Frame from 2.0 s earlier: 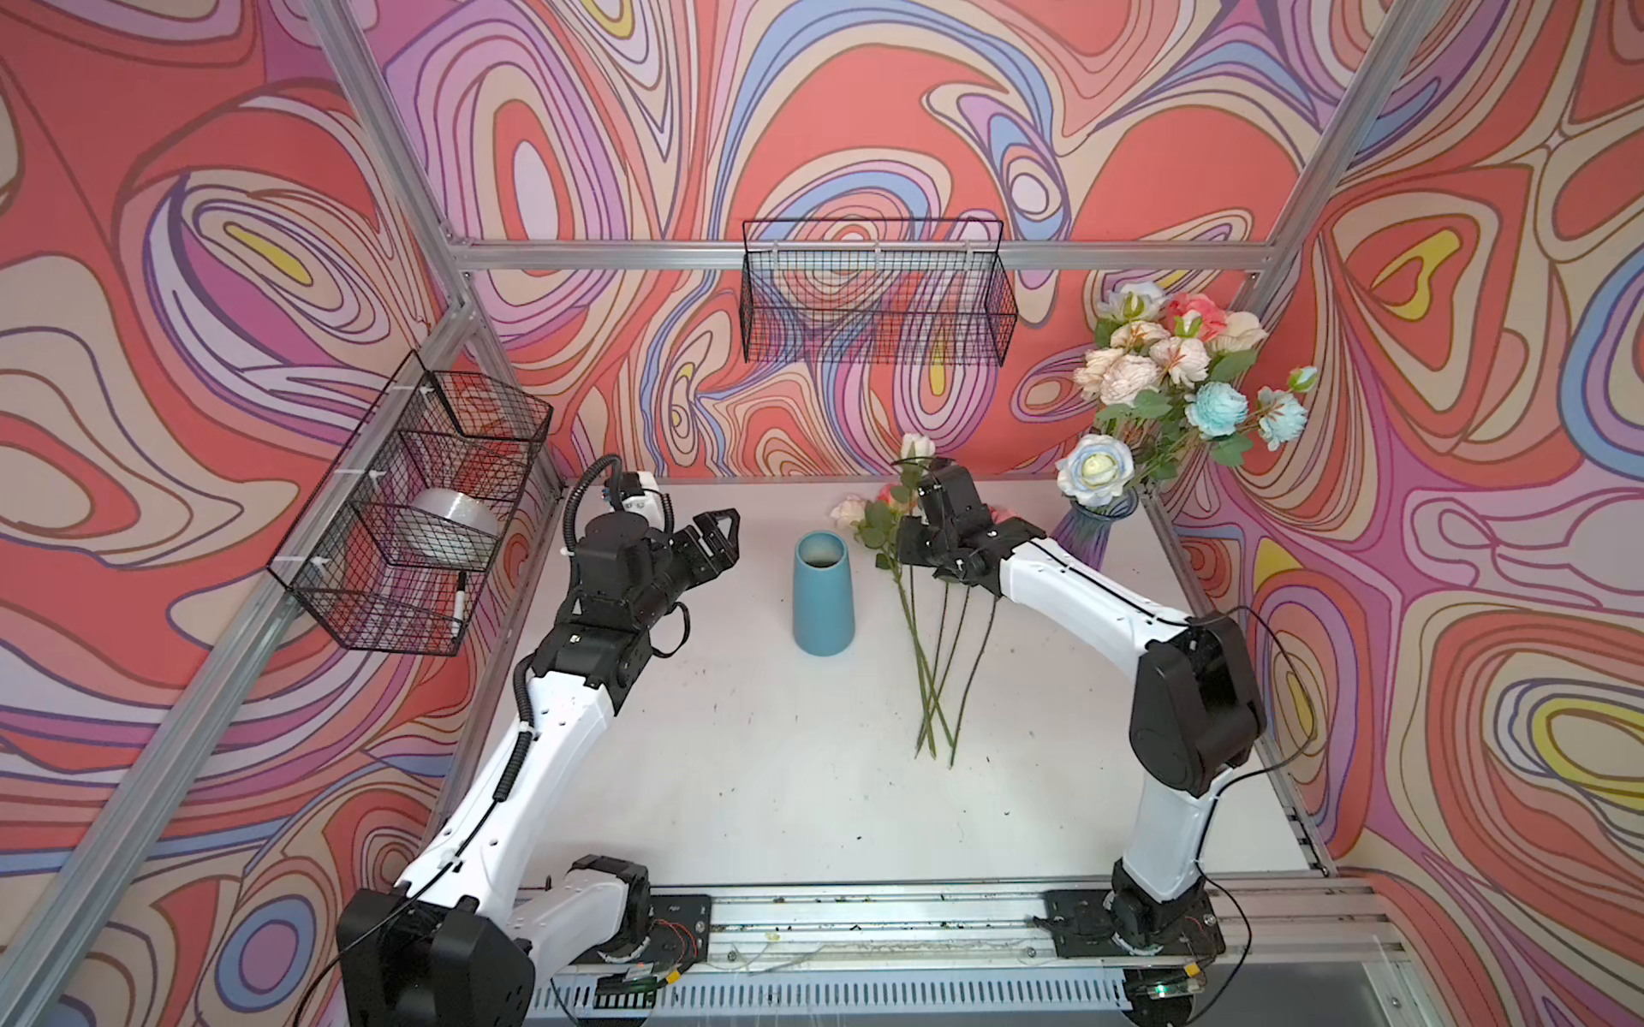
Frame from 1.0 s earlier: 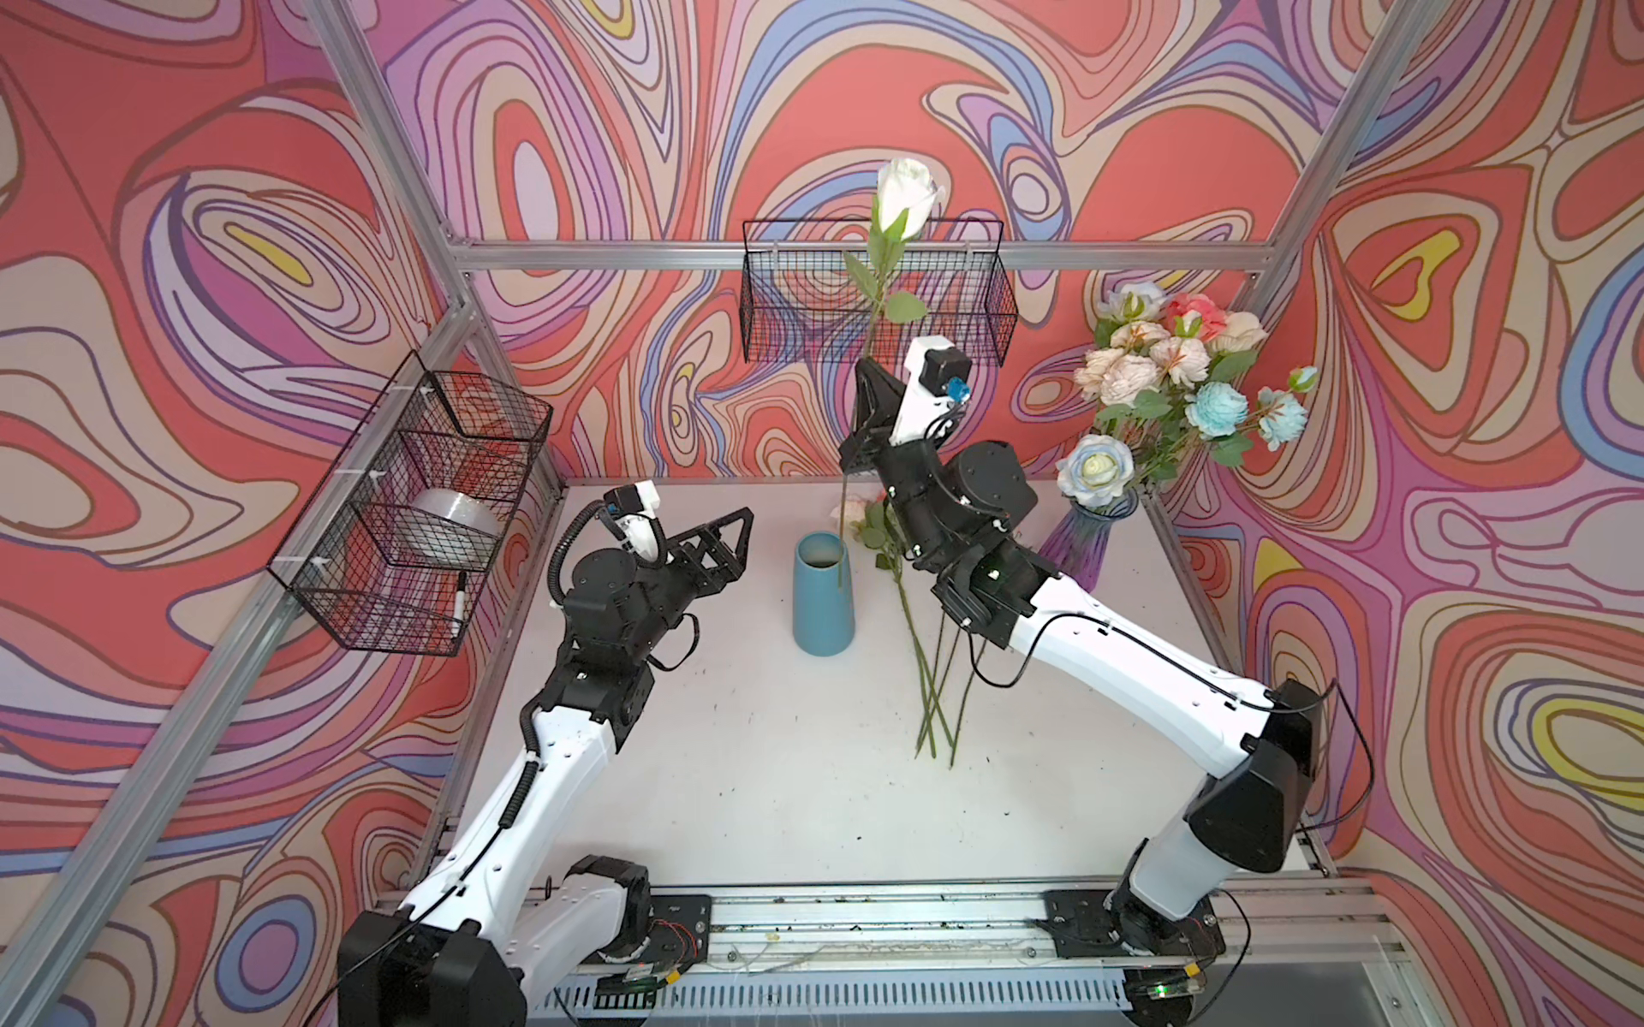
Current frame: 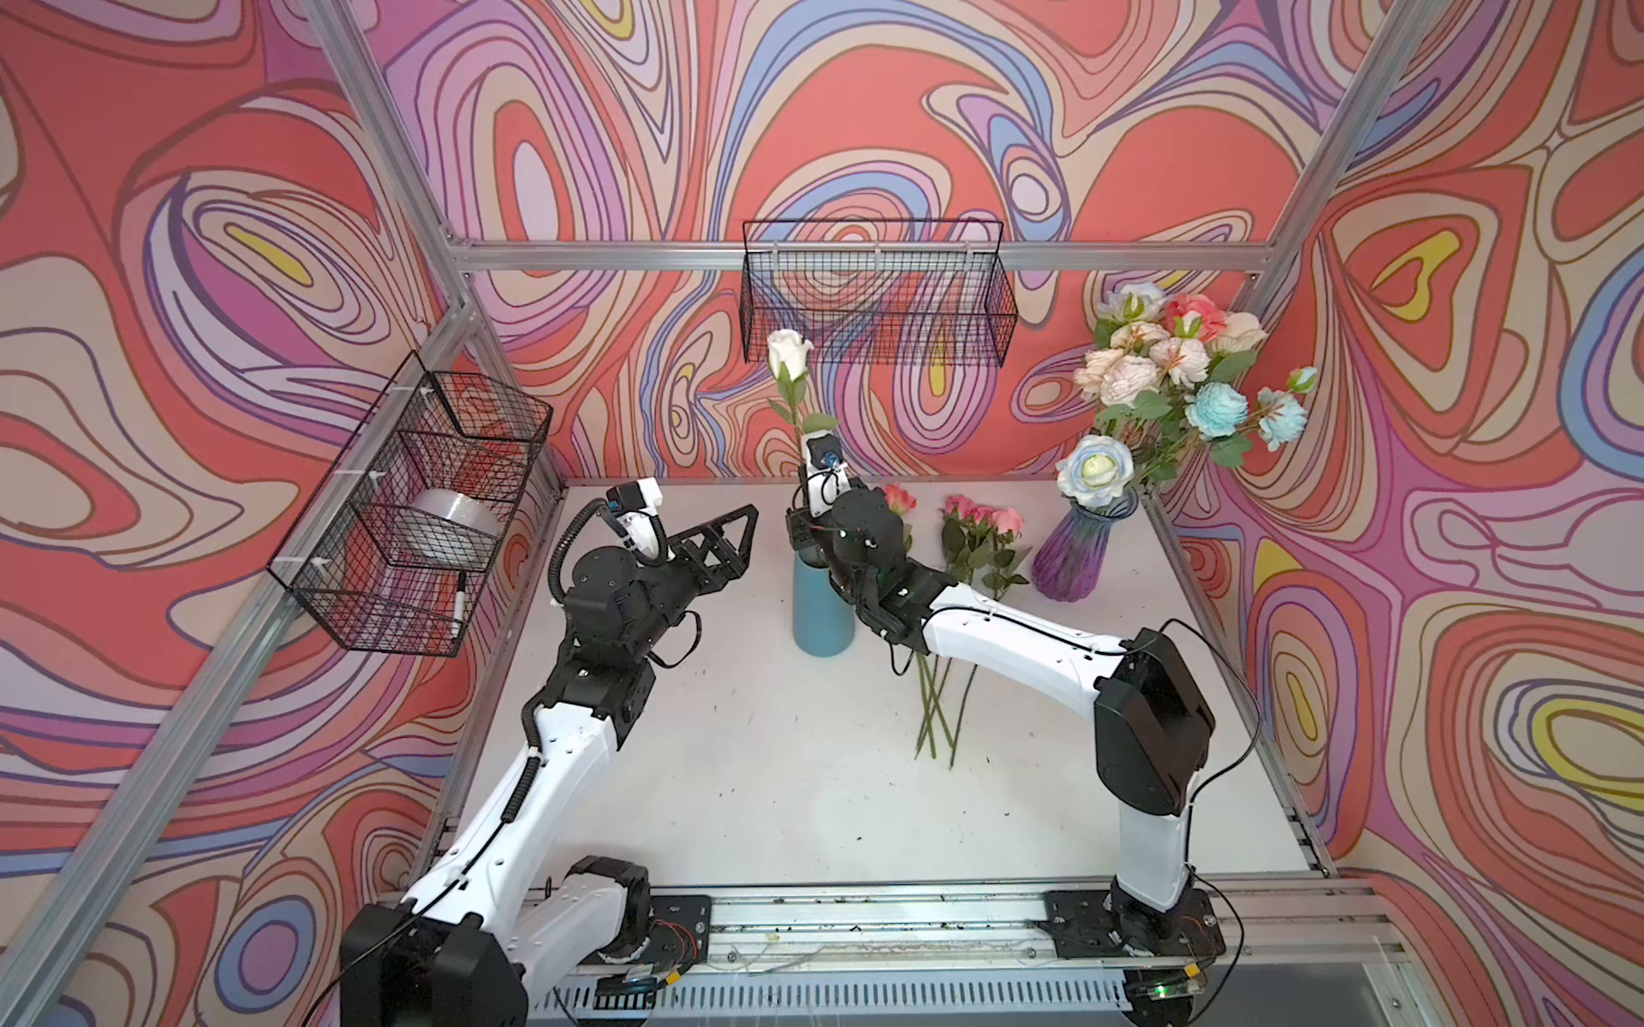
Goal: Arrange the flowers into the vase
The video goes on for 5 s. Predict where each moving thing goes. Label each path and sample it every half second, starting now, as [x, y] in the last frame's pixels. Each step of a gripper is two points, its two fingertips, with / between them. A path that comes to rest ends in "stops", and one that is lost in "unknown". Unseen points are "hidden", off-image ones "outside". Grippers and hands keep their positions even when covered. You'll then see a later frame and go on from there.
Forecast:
pink rose with light green leaves: [950, 593] [950, 593] [950, 593] [950, 593] [950, 593] [950, 593] [950, 593] [955, 583] [938, 546] [908, 490] [888, 411]
robot's left gripper: [714, 525]/[753, 511] [712, 529]/[755, 512] [713, 529]/[755, 512] [758, 528]/[802, 533] [827, 555]/[866, 570] [832, 559]/[872, 573] [825, 556]/[869, 569] [824, 555]/[868, 568] [809, 549]/[858, 563] [731, 534]/[797, 537] [674, 539]/[741, 530]
robot's right gripper: [801, 469]/[801, 469] [808, 469]/[823, 465] [837, 484]/[858, 480] [978, 536]/[995, 540] [972, 580]/[987, 585] [964, 601]/[972, 604] [965, 576]/[980, 583] [958, 602]/[958, 602] [944, 535]/[944, 535] [910, 520]/[910, 520] [887, 448]/[887, 448]

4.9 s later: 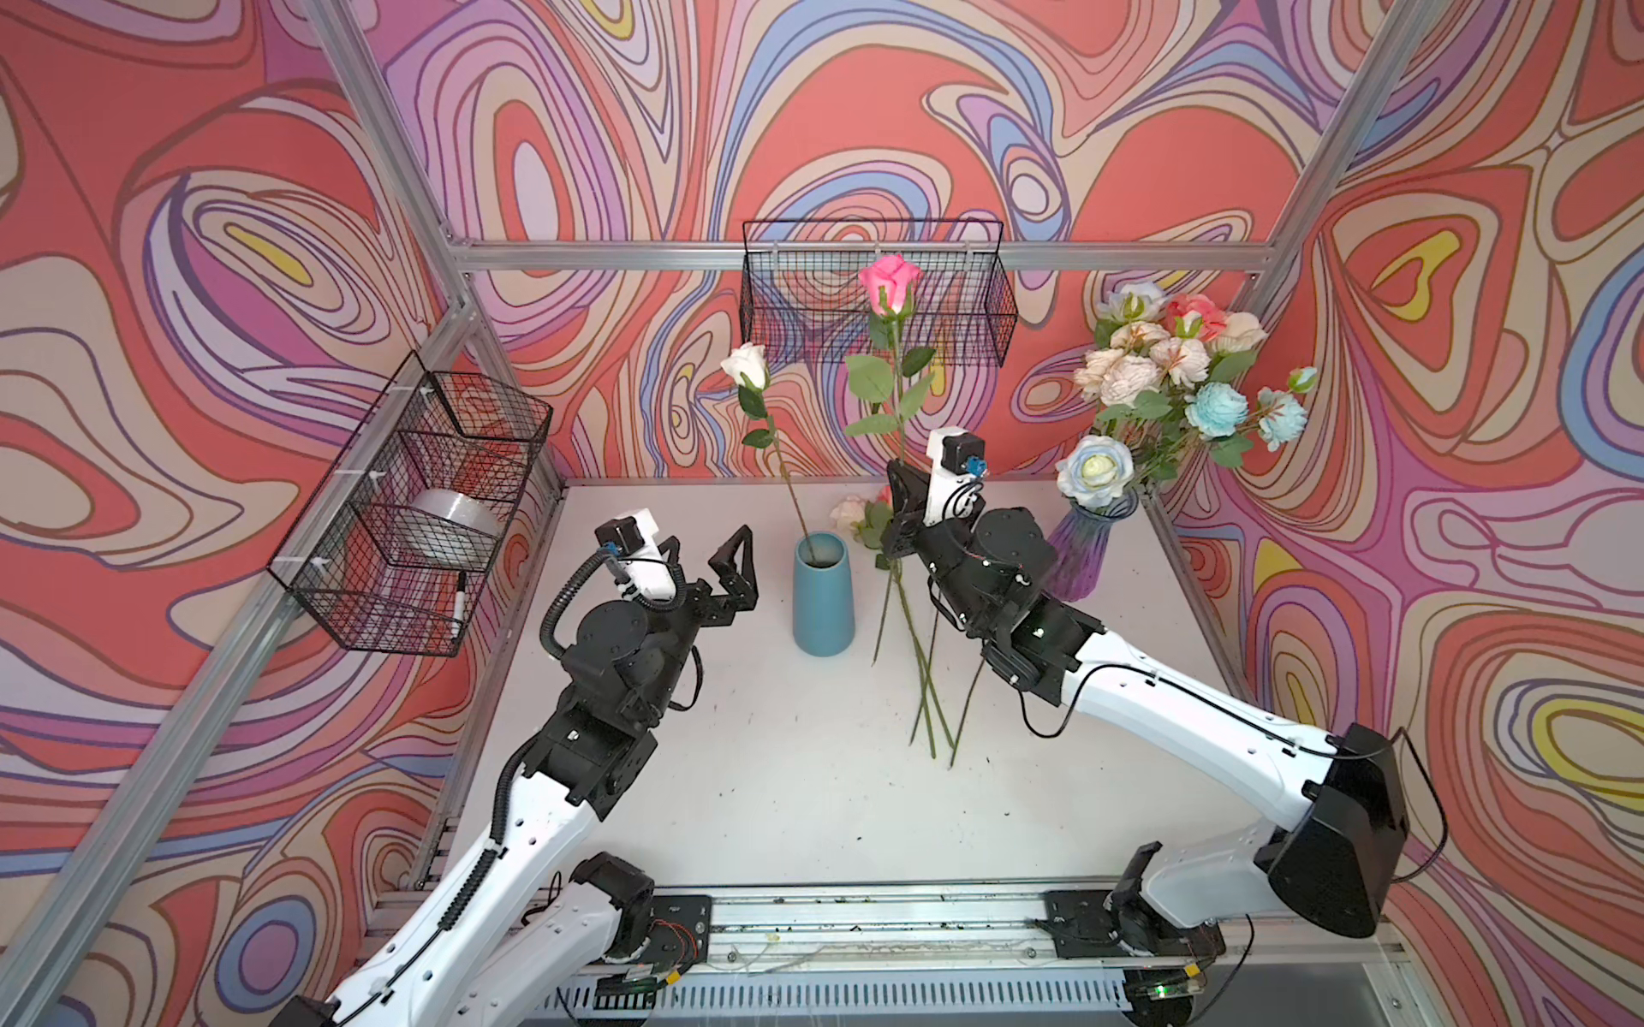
pink rose with light green leaves: [891, 424] [864, 331] [825, 354] [815, 412] [817, 433] [821, 445] stops
pink rose with dark green leaves: [938, 598] [938, 598] [938, 598] [938, 598] [938, 598] [938, 598] [938, 598] [938, 598] [938, 598] [960, 560] [901, 541]
robot's left gripper: [678, 538]/[746, 530] [639, 536]/[701, 516] [651, 535]/[711, 517] [658, 536]/[716, 519] [658, 536]/[716, 519] [658, 537]/[716, 519] [668, 535]/[722, 519] [802, 554]/[850, 559] [841, 588]/[892, 600] [828, 576]/[883, 592] [808, 561]/[859, 583]
robot's right gripper: [891, 465]/[891, 465] [860, 376]/[860, 376] [823, 391]/[823, 391] [822, 464]/[822, 464] [820, 475]/[823, 475] [815, 489]/[821, 488] [856, 466]/[875, 463] [965, 540]/[984, 544] [937, 605]/[949, 608] [956, 580]/[956, 580] [898, 587]/[898, 587]

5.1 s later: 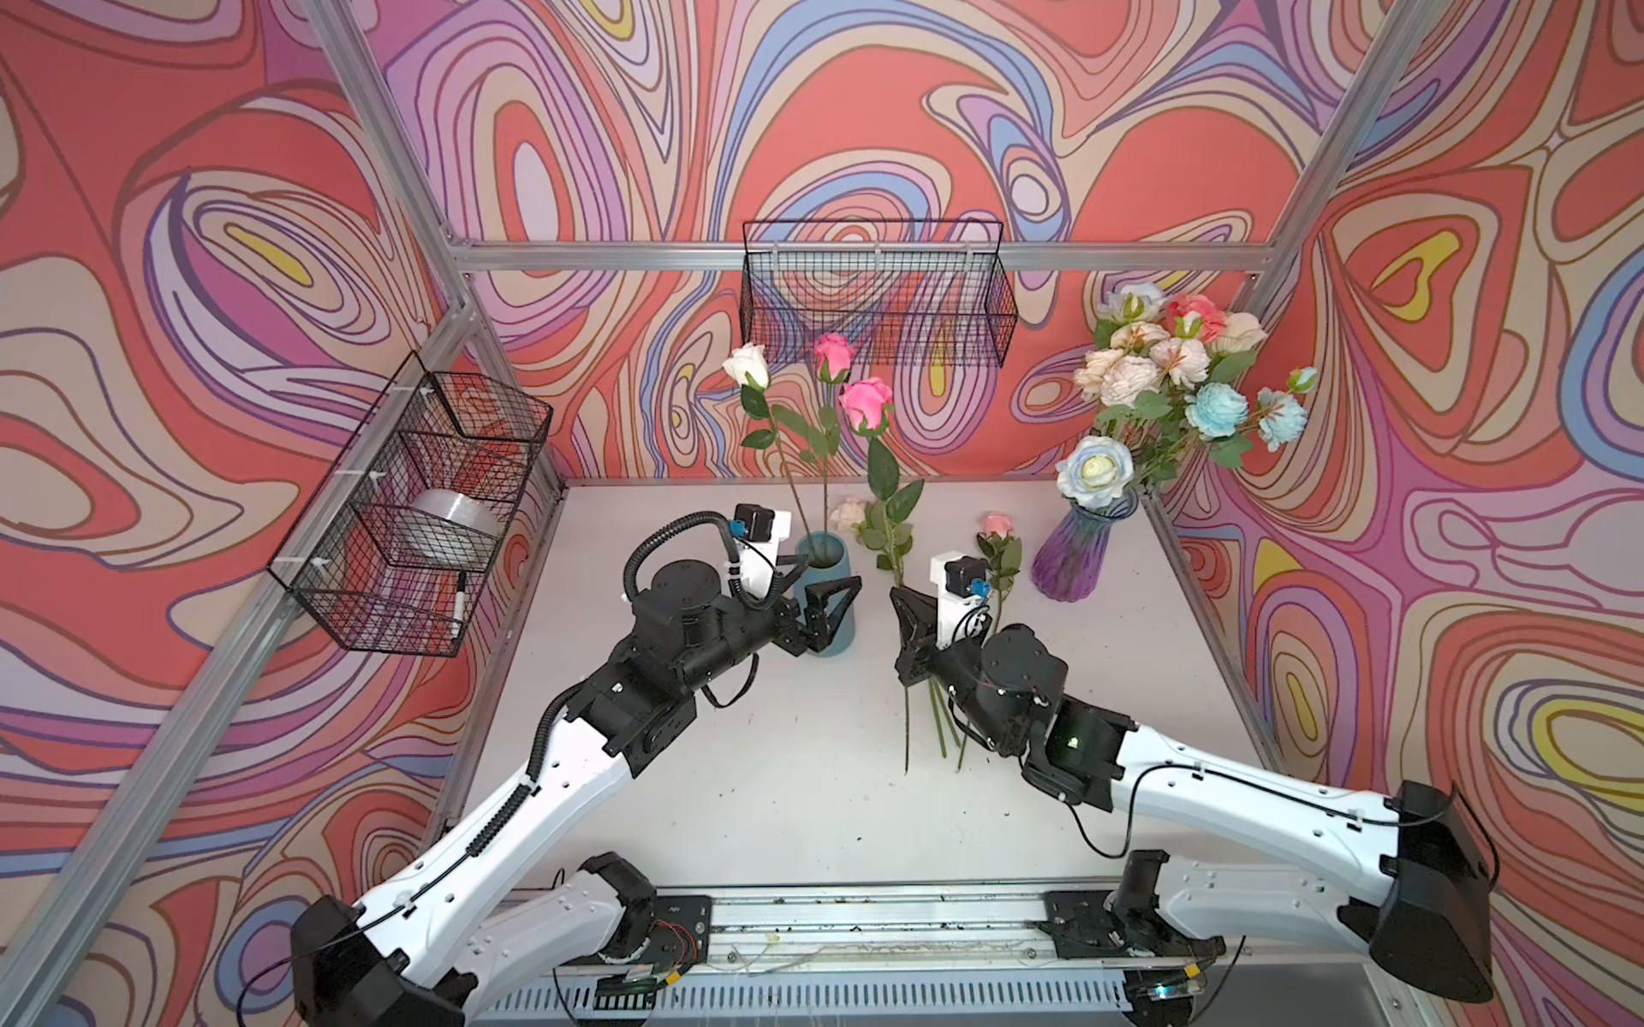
pink rose with dark green leaves: [891, 539] [847, 531] [821, 502] [743, 376] [787, 346] [807, 377] [794, 374] [777, 330] [785, 344] [804, 393] [808, 439]
robot's left gripper: [810, 560]/[859, 583] [843, 560]/[864, 578] [849, 568]/[850, 569] [763, 398]/[766, 400] [818, 367]/[821, 368] [820, 422]/[823, 423] [805, 409]/[808, 410] [796, 371]/[798, 373] [803, 378]/[805, 379] [813, 436]/[816, 437] [813, 476]/[815, 476]
robot's right gripper: [894, 590]/[894, 590] [858, 597]/[858, 597] [841, 603]/[861, 592] [958, 605]/[986, 601] [1017, 609]/[1047, 610] [1022, 614]/[1053, 616] [1017, 617]/[1048, 619] [1007, 618]/[1038, 619] [1002, 619]/[1033, 620] stops

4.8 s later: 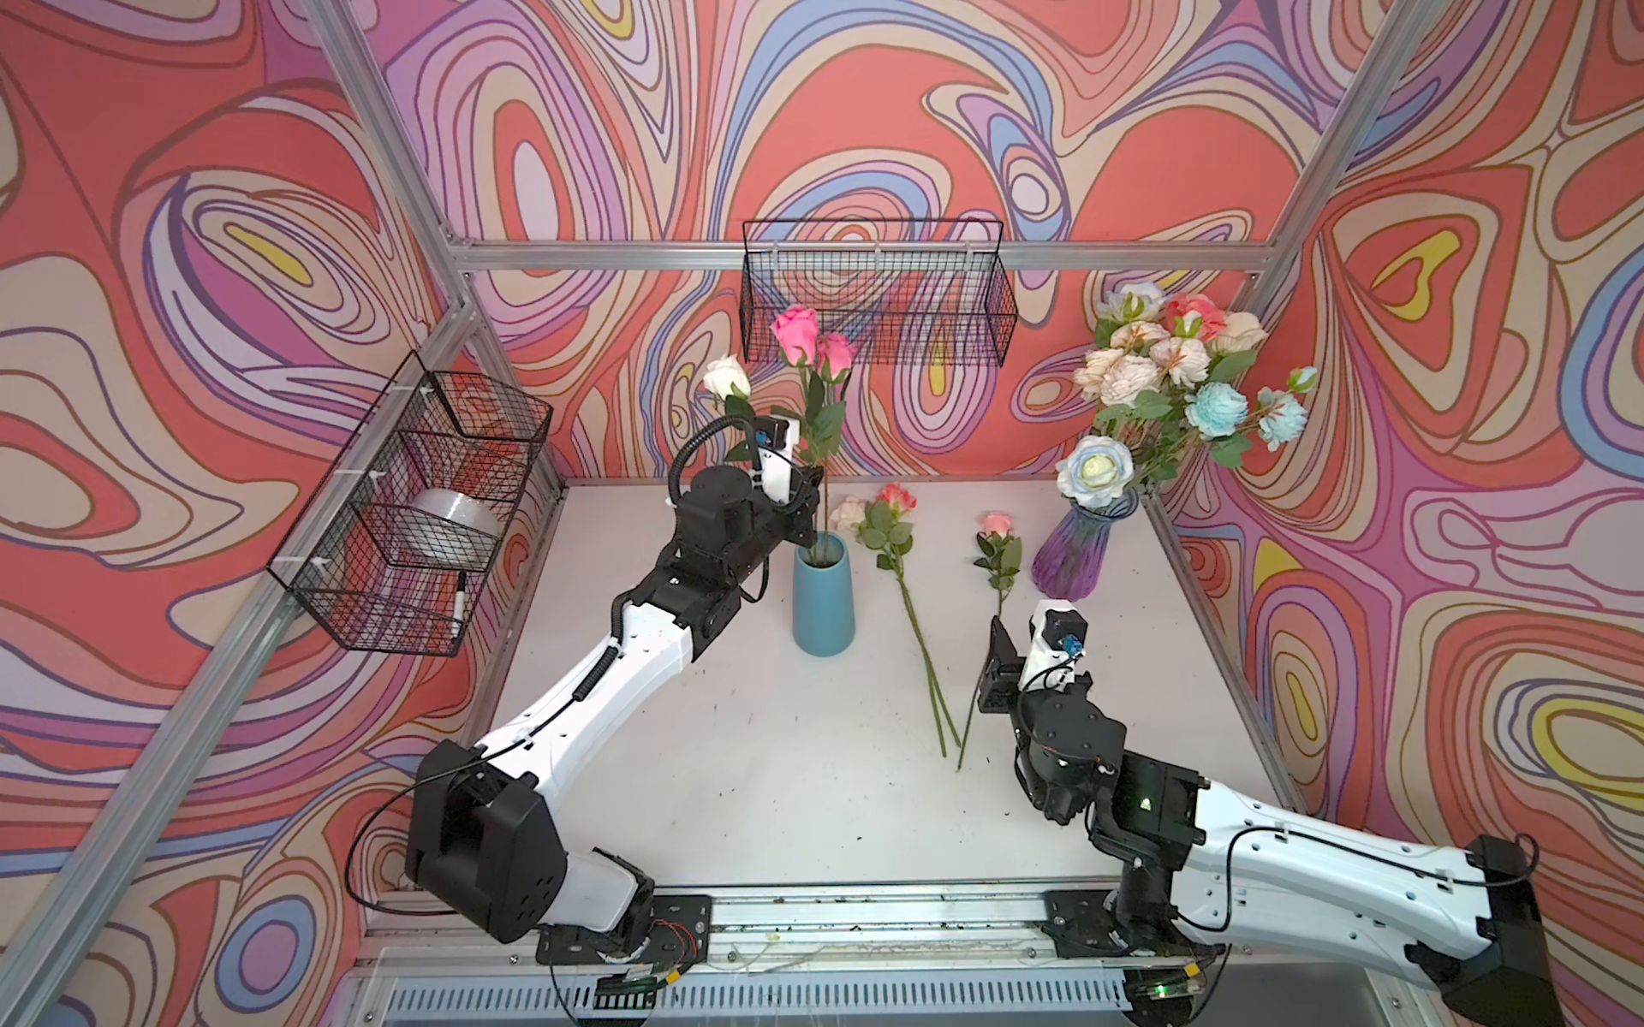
large pale peach rose: [902, 601] [902, 601] [902, 601] [902, 601] [902, 601] [902, 601] [902, 601] [902, 601] [923, 568] [932, 549] [857, 578]
robot's left gripper: [817, 469]/[820, 470] [796, 478]/[825, 484] [772, 461]/[827, 476] [744, 534]/[791, 540] [766, 547]/[808, 552] [768, 549]/[810, 553] [771, 551]/[813, 554] [774, 552]/[816, 556] [777, 553]/[819, 559] [853, 578]/[884, 595] [863, 577]/[887, 596]
robot's right gripper: [995, 620]/[1027, 620] [983, 621]/[1015, 621] [975, 616]/[1007, 615] [999, 582]/[1030, 586] [979, 618]/[1002, 623] [913, 592]/[924, 591] [903, 599]/[910, 598] [908, 598]/[908, 598] [933, 579]/[933, 579] [946, 581]/[946, 581] [880, 613]/[880, 613]

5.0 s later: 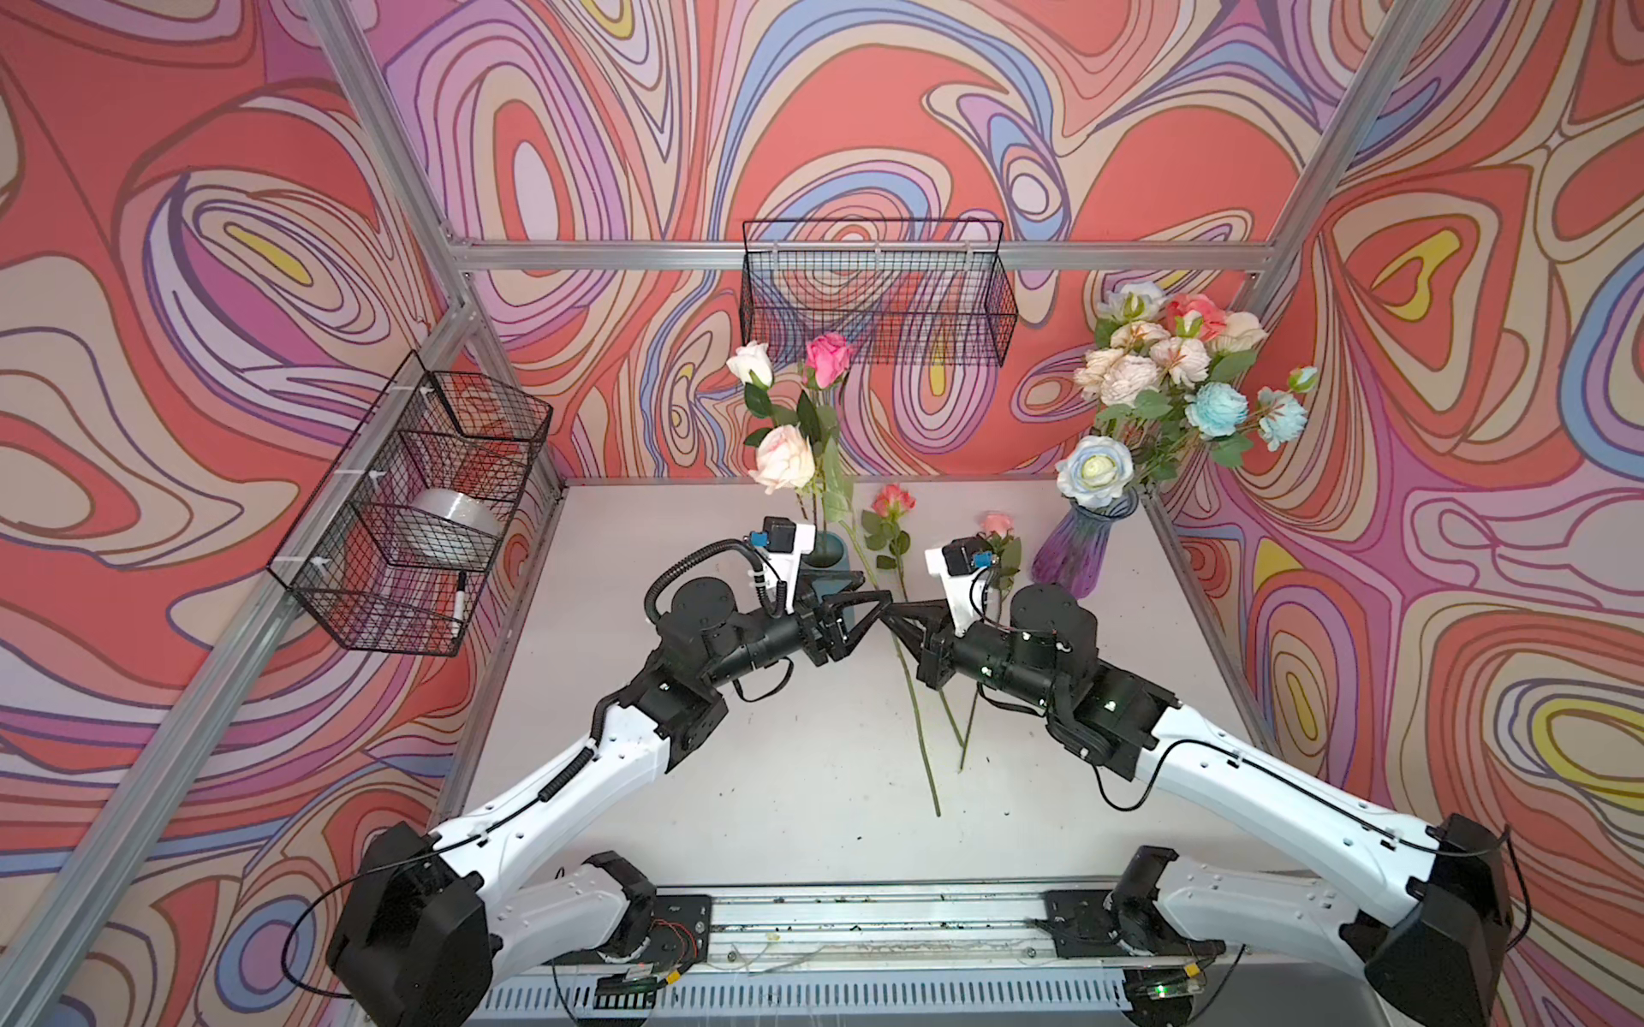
large pale peach rose: [858, 580] [837, 553] [817, 525] [769, 455] [731, 370] [747, 364] [753, 402] [782, 431] [771, 451] [753, 463] [755, 454]
robot's left gripper: [864, 578]/[889, 597] [867, 579]/[869, 580] [854, 569]/[856, 571] [802, 447]/[805, 449] [778, 371]/[781, 372] [773, 361]/[777, 362] [773, 403]/[776, 404] [804, 435]/[807, 436] [799, 486]/[806, 487] [781, 494]/[808, 498] [761, 513]/[799, 518]
robot's right gripper: [882, 611]/[882, 611] [866, 620]/[866, 620] [861, 620]/[878, 607] [970, 582]/[1001, 581] [997, 591]/[1030, 594] [1010, 595]/[1043, 599] [1013, 600]/[1045, 604] stops

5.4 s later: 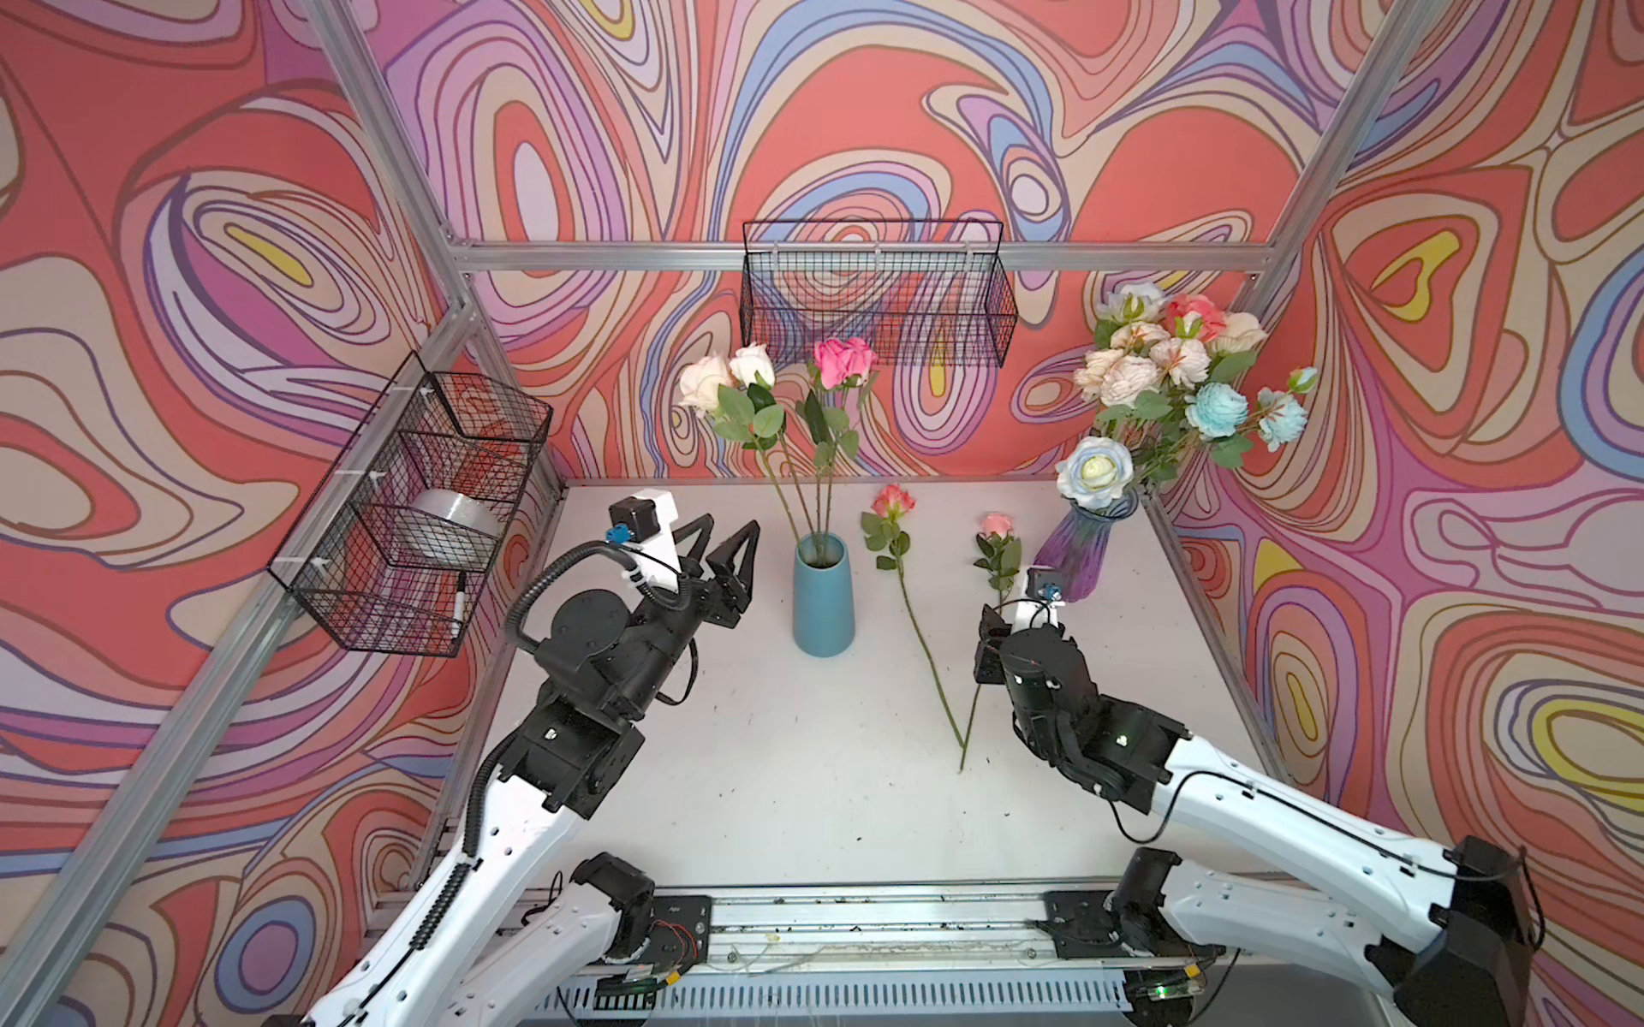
long-stemmed coral rose: [912, 598] [910, 598] [908, 597] [905, 596] [912, 580] [922, 556] [922, 537] [877, 545] [853, 547] [838, 507] [812, 442]
robot's left gripper: [713, 517]/[756, 525] [699, 519]/[741, 514] [704, 544]/[741, 533] [710, 546]/[746, 536] [709, 546]/[746, 536] [737, 543]/[773, 538] [809, 544]/[839, 552] [849, 559]/[869, 570] [859, 562]/[865, 566] [860, 563]/[861, 564] [815, 478]/[818, 479]
robot's right gripper: [986, 608]/[1018, 610] [907, 584]/[936, 577] [907, 611]/[928, 607] [914, 634]/[914, 634] [914, 617]/[914, 617] [929, 602]/[929, 602] [929, 624]/[929, 624] [895, 652]/[895, 652] [874, 659]/[874, 659] [867, 663]/[875, 655] [931, 644]/[948, 639]

